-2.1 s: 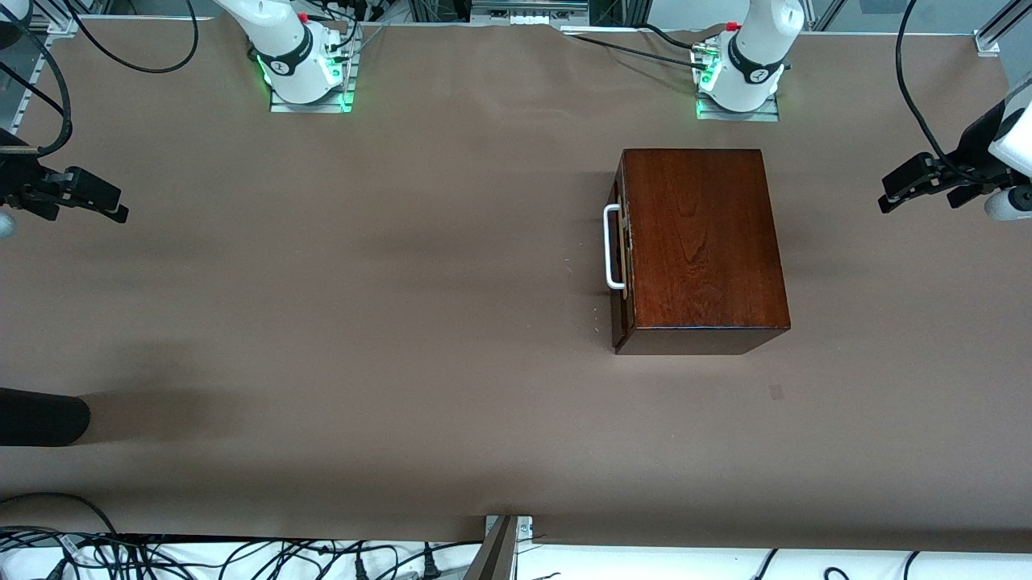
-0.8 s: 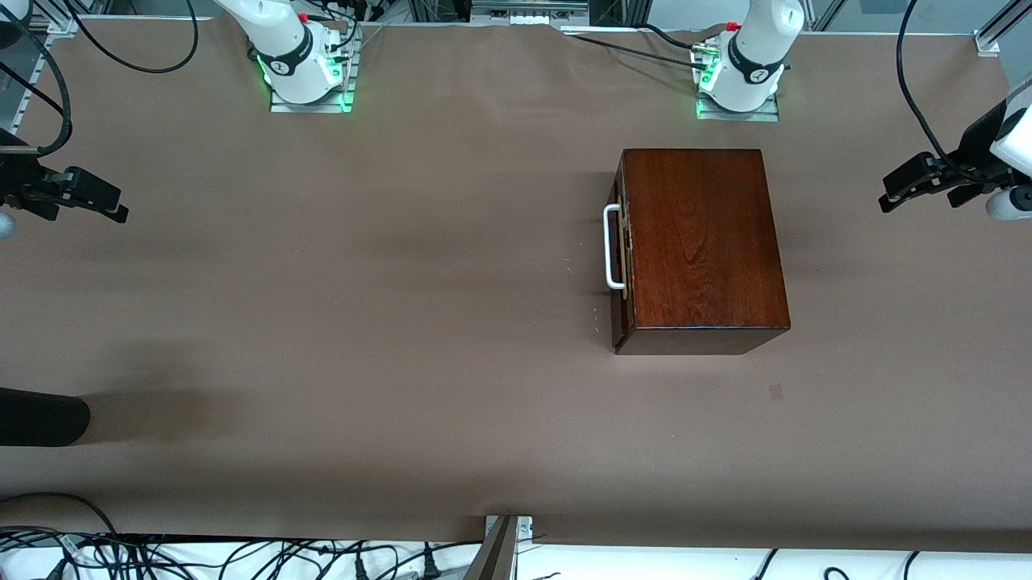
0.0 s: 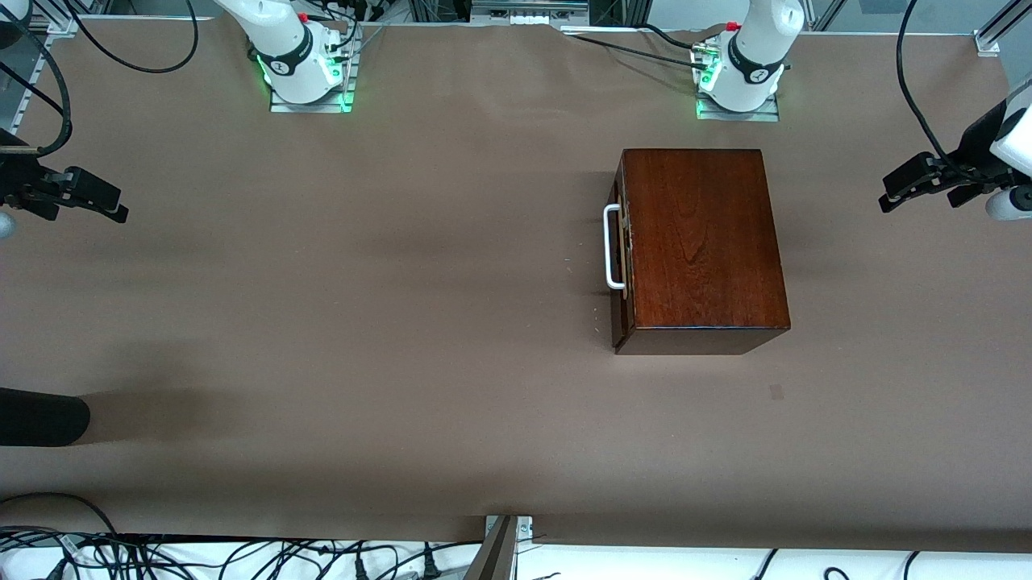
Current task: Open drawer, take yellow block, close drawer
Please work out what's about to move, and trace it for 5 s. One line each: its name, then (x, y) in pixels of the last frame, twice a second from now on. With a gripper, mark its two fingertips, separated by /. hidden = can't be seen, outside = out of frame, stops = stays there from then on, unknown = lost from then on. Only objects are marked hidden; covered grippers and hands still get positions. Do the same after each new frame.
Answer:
robot's left gripper: (885, 206)/(949, 201) (885, 206)/(949, 201) (885, 206)/(949, 201) (882, 205)/(946, 201) (795, 202)/(858, 201) (674, 199)/(733, 199) (588, 199)/(643, 199) (555, 213)/(605, 213) (561, 215)/(608, 217) (568, 225)/(614, 228) (565, 230)/(610, 233)

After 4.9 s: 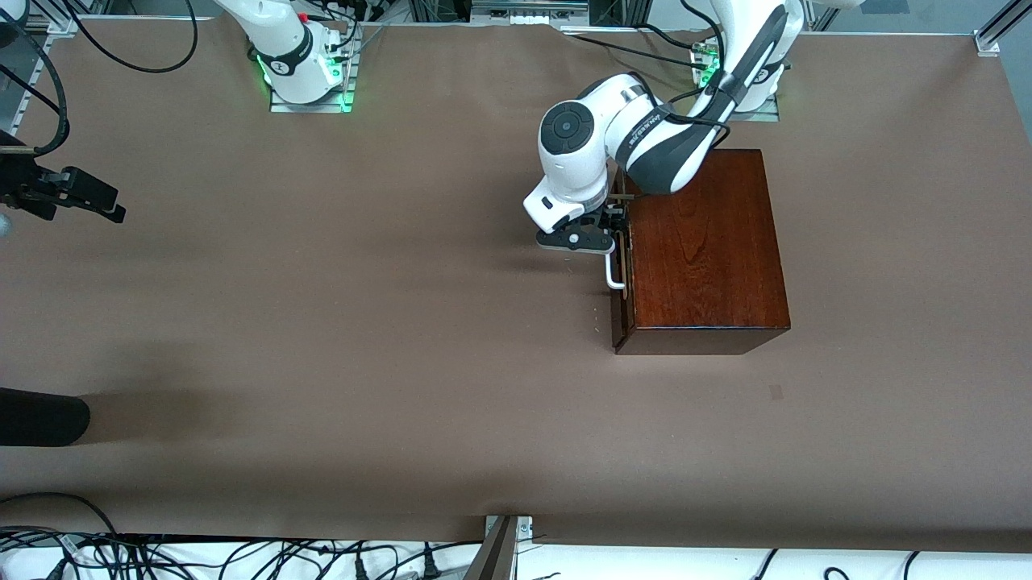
wooden drawer with white handle: (690, 251) (690, 251) (690, 251) (689, 251) (674, 251) (657, 251) (647, 251) (637, 251) (631, 251) stops
yellow block: hidden hidden hidden hidden (629, 232) (614, 232) (604, 232) (596, 232) (589, 232) stops
robot's left gripper: (565, 229)/(610, 233) (564, 231)/(608, 235) (562, 235)/(606, 239) (561, 237)/(605, 241) (546, 236)/(590, 239) (527, 236)/(572, 239) (517, 237)/(561, 239) (509, 237)/(552, 239) (503, 237)/(546, 238) (500, 237)/(544, 238) (493, 226)/(538, 228)

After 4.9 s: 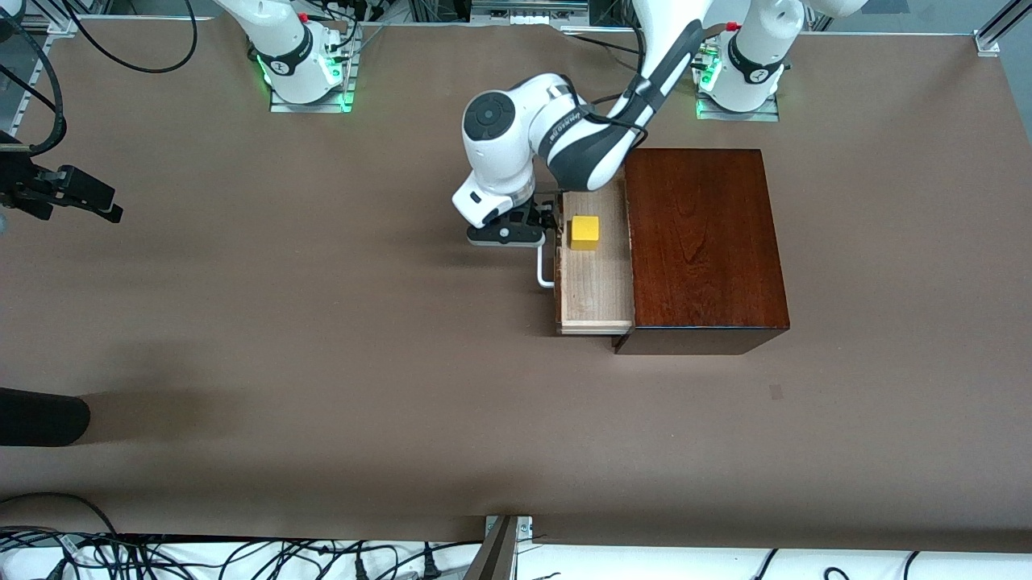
robot's left gripper: (497, 231)/(542, 233) (491, 211)/(537, 212) (526, 186)/(581, 185) (656, 182)/(719, 177) (819, 174)/(887, 174) (847, 184)/(912, 180) (870, 197)/(935, 190) (886, 208)/(951, 200) (884, 216)/(948, 207) (882, 226)/(946, 217) (883, 227)/(947, 218)
robot's right gripper: (52, 214)/(116, 217) (52, 214)/(116, 217) (52, 214)/(116, 217) (107, 208)/(164, 223) (289, 164)/(325, 203) (453, 145)/(463, 194) (550, 160)/(552, 206) (583, 188)/(584, 231) (581, 202)/(582, 244) (579, 215)/(581, 250) (584, 223)/(585, 247)

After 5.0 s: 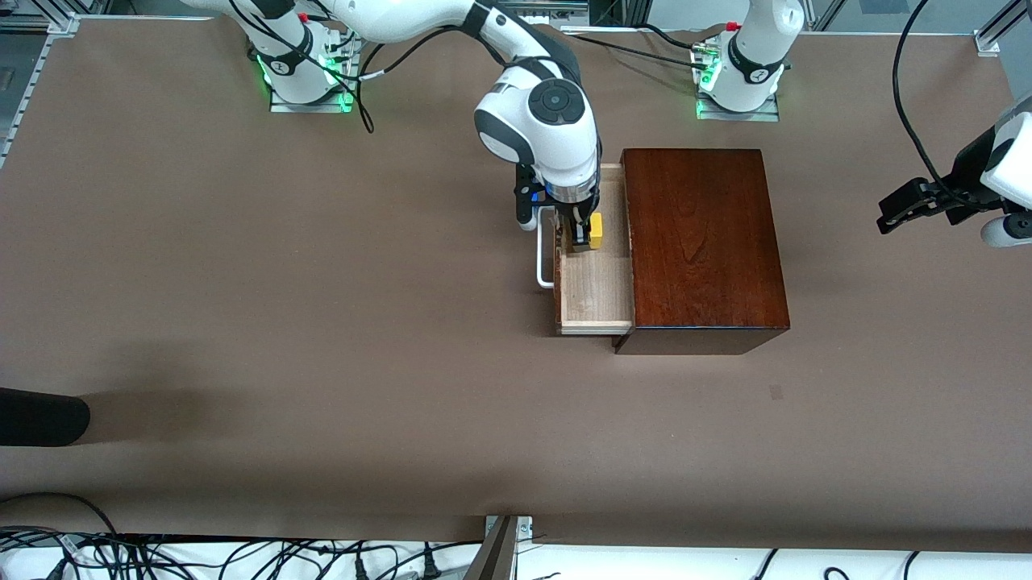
yellow block: (589, 230) (554, 219) (446, 253) (337, 289) (249, 320) (255, 346) (266, 358) stops
robot's left gripper: (883, 227)/(947, 218) (883, 227)/(947, 218) (874, 229)/(936, 221) (848, 235)/(907, 229) (754, 215)/(812, 208) (667, 196)/(714, 181) (570, 163)/(586, 155) (542, 189)/(542, 189) (536, 228)/(537, 228) (535, 234)/(536, 233) (536, 237)/(536, 237)
robot's right gripper: (584, 223)/(585, 247) (546, 212)/(551, 240) (430, 246)/(449, 271) (316, 284)/(343, 299) (234, 322)/(261, 327) (243, 350)/(267, 353) (255, 362)/(279, 365) (257, 359)/(282, 361) (237, 361)/(280, 363) (175, 335)/(226, 335) (149, 319)/(202, 319)

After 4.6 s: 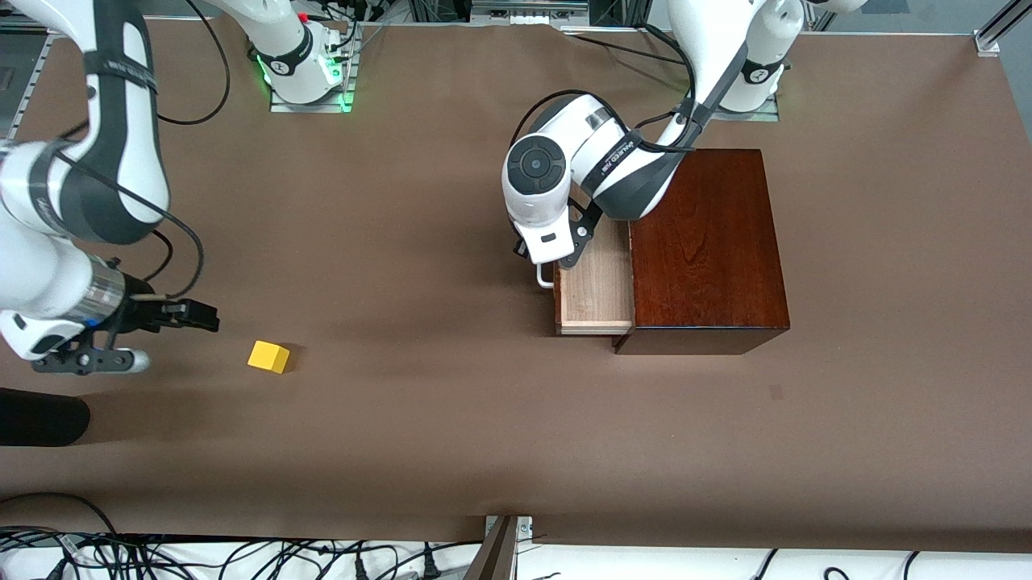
wooden drawer with white handle: (626, 251) (627, 251) (629, 251) (638, 251) (661, 251) (684, 251) stops
robot's left gripper: (535, 235)/(536, 234) (535, 237)/(535, 237) (541, 243)/(541, 242) (549, 251)/(549, 250) (554, 253)/(554, 252) (595, 251)/(595, 251) (617, 253)/(617, 253) (598, 234)/(598, 234) (682, 242)/(683, 241) (790, 233)/(791, 233) (852, 230)/(871, 230)
robot's right gripper: (161, 326)/(214, 326) (148, 319)/(202, 319) (129, 292)/(185, 291) (111, 249)/(172, 248) (87, 223)/(148, 220) (79, 222)/(141, 220) (82, 223)/(144, 220) (97, 224)/(157, 220) (93, 220)/(153, 218) stops

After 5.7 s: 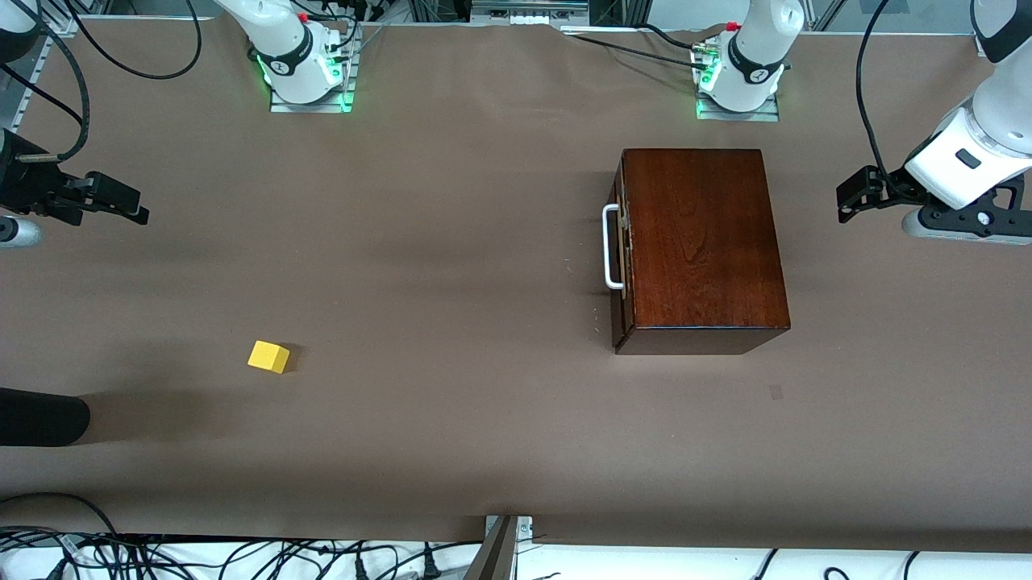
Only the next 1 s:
robot's left gripper: (843, 216)/(911, 222) (845, 216)/(912, 222) (864, 217)/(934, 221)

